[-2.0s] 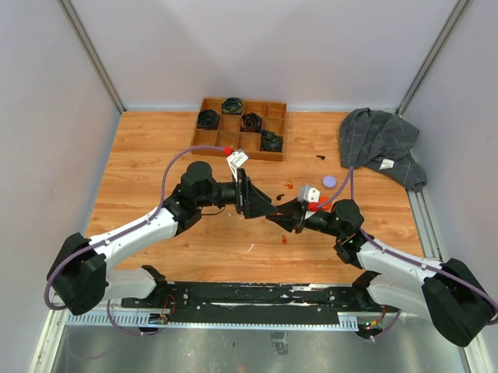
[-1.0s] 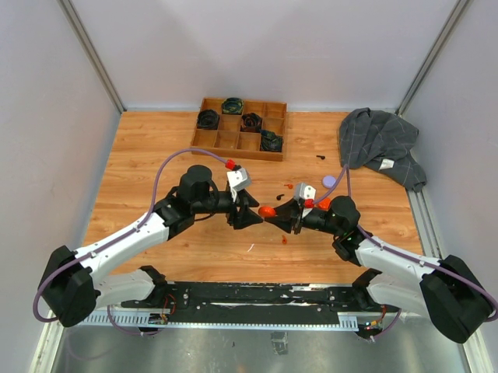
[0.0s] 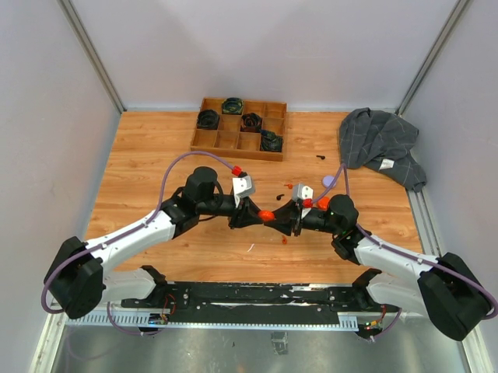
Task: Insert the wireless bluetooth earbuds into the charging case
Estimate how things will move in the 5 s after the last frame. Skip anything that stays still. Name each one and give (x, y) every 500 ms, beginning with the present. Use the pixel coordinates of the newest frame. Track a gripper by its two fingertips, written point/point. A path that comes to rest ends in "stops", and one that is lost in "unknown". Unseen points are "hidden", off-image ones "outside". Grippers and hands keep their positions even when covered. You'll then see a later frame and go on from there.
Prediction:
orange charging case: (266, 215) (249, 205) (233, 194) (224, 188) stops
robot's left gripper: (262, 215)/(263, 221) (249, 209)/(252, 213) (229, 196)/(234, 197) (221, 193)/(226, 191) (211, 192)/(225, 185) (196, 193)/(217, 187) (197, 208)/(216, 203) (199, 207)/(219, 204) (200, 208)/(220, 205) (201, 208)/(221, 206) (212, 209)/(228, 209)
robot's right gripper: (264, 223)/(265, 216) (264, 220)/(273, 199) (271, 209)/(289, 189) (275, 206)/(295, 188) (278, 204)/(300, 187) (288, 205)/(310, 191) (302, 213)/(323, 205) (303, 214)/(323, 209) (305, 213)/(322, 210) (307, 214)/(320, 211) (296, 206)/(307, 201)

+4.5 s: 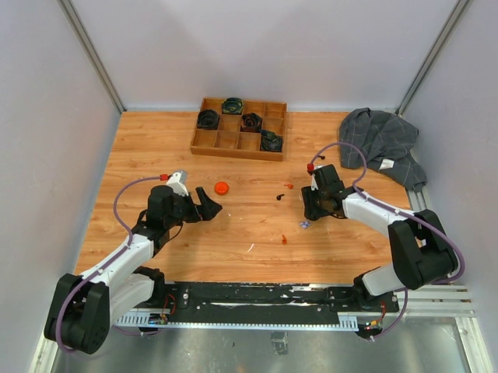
robot's left gripper: (202, 208)/(221, 206) (212, 209)/(228, 209) (227, 211)/(237, 212) (237, 215)/(243, 215) (241, 215)/(245, 215) (242, 214)/(244, 214) (240, 212)/(242, 212) (226, 196)/(228, 196) (214, 187)/(215, 187) stops
robot's right gripper: (307, 214)/(320, 211) (294, 206)/(305, 200) (260, 218)/(263, 203) (249, 224)/(245, 208) (245, 228)/(240, 213) (245, 227)/(239, 212) (247, 225)/(243, 200) (244, 218)/(251, 195) (230, 199)/(240, 184) (223, 197)/(230, 186) (225, 191)/(227, 187)

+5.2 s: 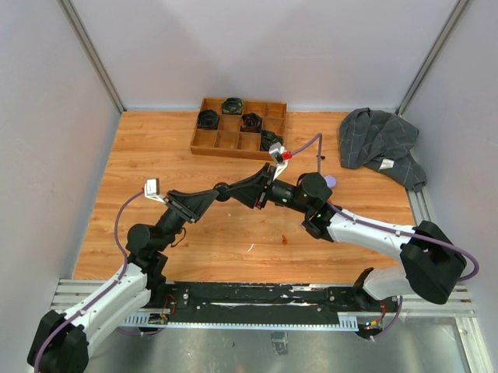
black charging case: (222, 192) (237, 194) (252, 197) (255, 204) (251, 211) (249, 211) (246, 209) stops
robot's left gripper: (217, 189)/(217, 190) (221, 193)/(225, 199) (231, 192)/(239, 210) (247, 199)/(249, 216) (250, 209)/(250, 221) (250, 213)/(250, 219) (247, 208)/(247, 214) stops
robot's right gripper: (227, 190)/(229, 186) (242, 191)/(244, 187) (255, 193)/(257, 188) (254, 204)/(254, 198) (250, 212)/(249, 206) (248, 213)/(247, 207) (254, 218)/(252, 201) (248, 213)/(247, 202) (247, 213)/(246, 206) stops

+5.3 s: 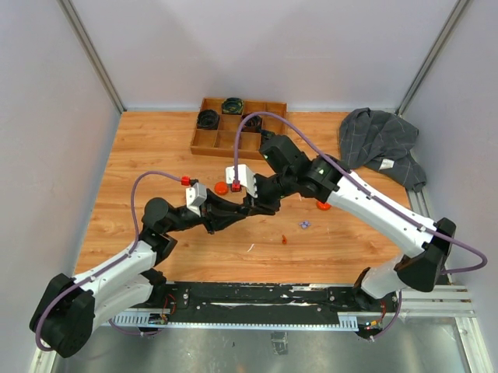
black charging case: (244, 210) (243, 213) (242, 215) (242, 217) (240, 212) (236, 203) (233, 201) stops
robot's left gripper: (244, 209)/(245, 215) (240, 216)/(241, 222) (240, 215)/(241, 222) (241, 217)/(242, 223) (240, 216)/(242, 222) (233, 205)/(236, 210) (230, 202)/(233, 205) stops
robot's right gripper: (249, 214)/(248, 204) (249, 223)/(249, 203) (243, 220)/(243, 198) (245, 217)/(246, 195) (250, 204)/(255, 182) (267, 192)/(277, 178) (270, 198)/(279, 190) (273, 203)/(281, 196) (277, 204)/(284, 198) (276, 201)/(281, 197) (277, 200)/(280, 198)

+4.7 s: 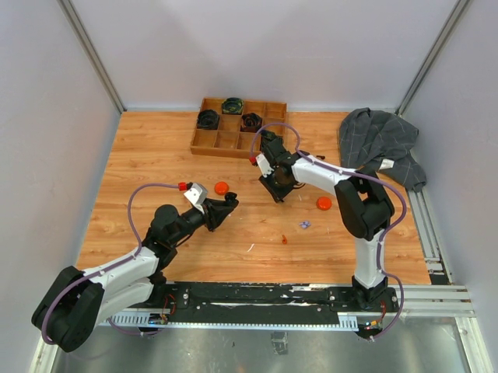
black charging case: (231, 200) (231, 200) (231, 203) (233, 207) (233, 210) (233, 211) (232, 211) (231, 210) (230, 208) stops
robot's left gripper: (229, 203)/(233, 207) (229, 203)/(233, 207) (230, 206)/(233, 211) (232, 209)/(235, 215) (232, 212)/(235, 218) (232, 212)/(234, 219) (232, 212)/(234, 219) (231, 211)/(233, 218) (229, 209)/(231, 215) stops
robot's right gripper: (276, 201)/(280, 198) (278, 202)/(281, 199) (270, 198)/(273, 194) (258, 202)/(261, 198) (247, 208)/(249, 203) (238, 209)/(239, 205) (232, 213)/(233, 209) (232, 213)/(233, 208) (232, 213)/(233, 208) (234, 215)/(238, 203) (238, 216)/(245, 200)

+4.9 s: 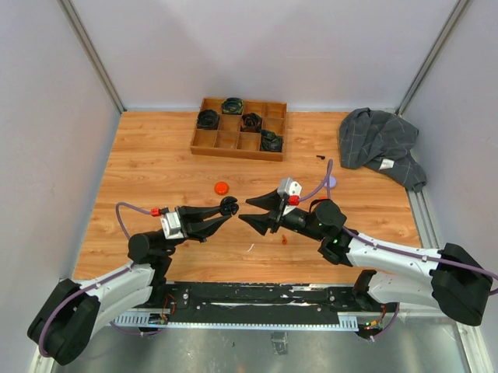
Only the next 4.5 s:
robot's right gripper: (239, 215)/(245, 201) (237, 221)/(246, 198) (235, 217)/(244, 195) (238, 213)/(249, 191) (244, 213)/(255, 193) (266, 185)/(283, 172) (302, 160)/(319, 156) (318, 152)/(329, 151) (321, 158)/(328, 156) (321, 157)/(325, 156)

